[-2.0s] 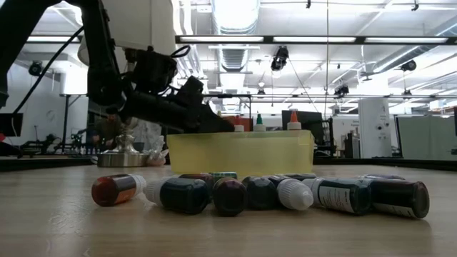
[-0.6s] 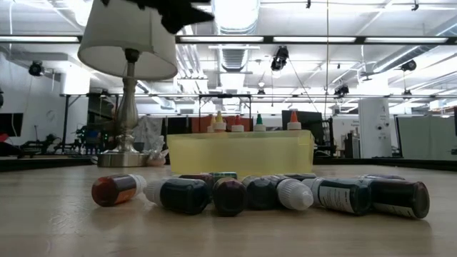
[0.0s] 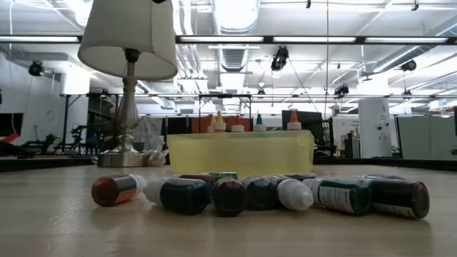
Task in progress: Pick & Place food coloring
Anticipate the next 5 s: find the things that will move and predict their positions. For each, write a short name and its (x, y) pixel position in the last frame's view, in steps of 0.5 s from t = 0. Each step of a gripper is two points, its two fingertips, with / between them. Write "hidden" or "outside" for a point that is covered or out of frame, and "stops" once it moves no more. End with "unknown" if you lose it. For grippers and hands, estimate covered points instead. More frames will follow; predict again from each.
robot's left gripper: outside outside (143, 12)/outside (158, 19)/outside (179, 93)/(116, 67) (149, 123)/(96, 88) (146, 155)/(105, 119) (145, 182)/(107, 148) (150, 178)/(115, 141) (147, 172)/(111, 134) (117, 130)/(86, 84)

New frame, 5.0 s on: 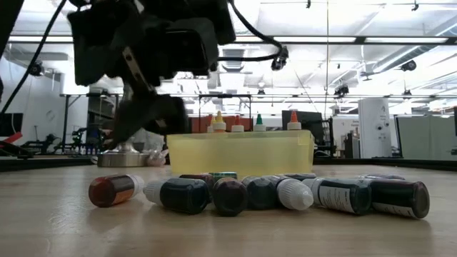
robot's left gripper: (117, 130)/(86, 84) (88, 61)/(100, 10) (147, 5)/outside (98, 91)/(140, 73) (104, 112)/(157, 98) (119, 160)/(181, 152) (96, 144)/(147, 143) (86, 166)/(135, 167) (85, 174)/(135, 176) (77, 194)/(128, 197) (78, 195)/(118, 198)

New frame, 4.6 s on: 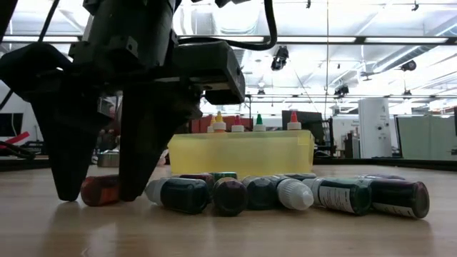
robot's left gripper: (76, 194)/(127, 197) (82, 195)/(116, 196) (100, 193)/(116, 193) (131, 162)/(144, 159) outside outside outside outside outside outside outside

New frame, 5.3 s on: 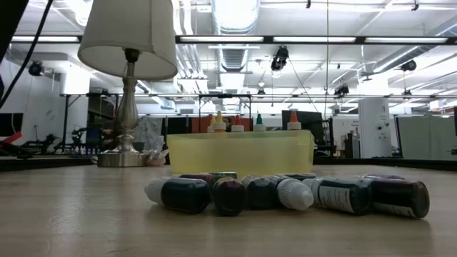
orange food coloring bottle: hidden hidden hidden hidden hidden hidden hidden hidden hidden (266, 55) (264, 103)
robot's right gripper: outside outside outside outside outside outside outside outside (290, 6)/(290, 11) (263, 53)/(263, 56) (266, 107)/(267, 108)

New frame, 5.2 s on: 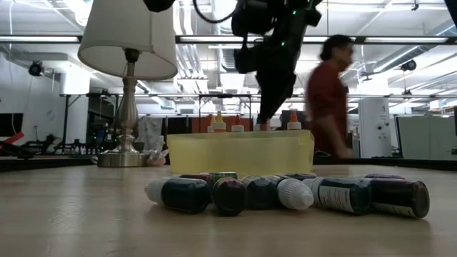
robot's right gripper: (261, 121)/(262, 122) (251, 141)/(252, 141) (241, 148)/(242, 148) (244, 153)/(246, 153) (243, 154)/(245, 154) (248, 156)/(250, 156) (248, 156)/(251, 156) (246, 146)/(250, 146) (268, 118)/(270, 120) (280, 25)/(278, 37) outside

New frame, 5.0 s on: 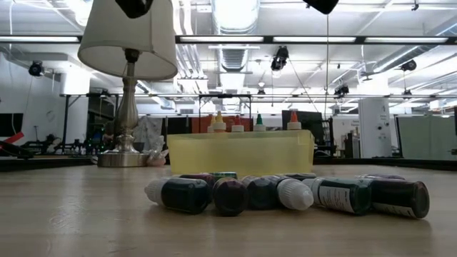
purple food coloring bottle: (378, 183) (378, 183) (378, 183) (378, 183) (378, 183) (378, 183) (378, 183) (378, 183) (378, 183) (381, 183) (392, 183)
robot's right gripper: outside outside outside outside outside outside (360, 48)/(360, 88) (387, 138)/(420, 149) (355, 176)/(393, 181) (361, 176)/(401, 182) (384, 181)/(416, 184)

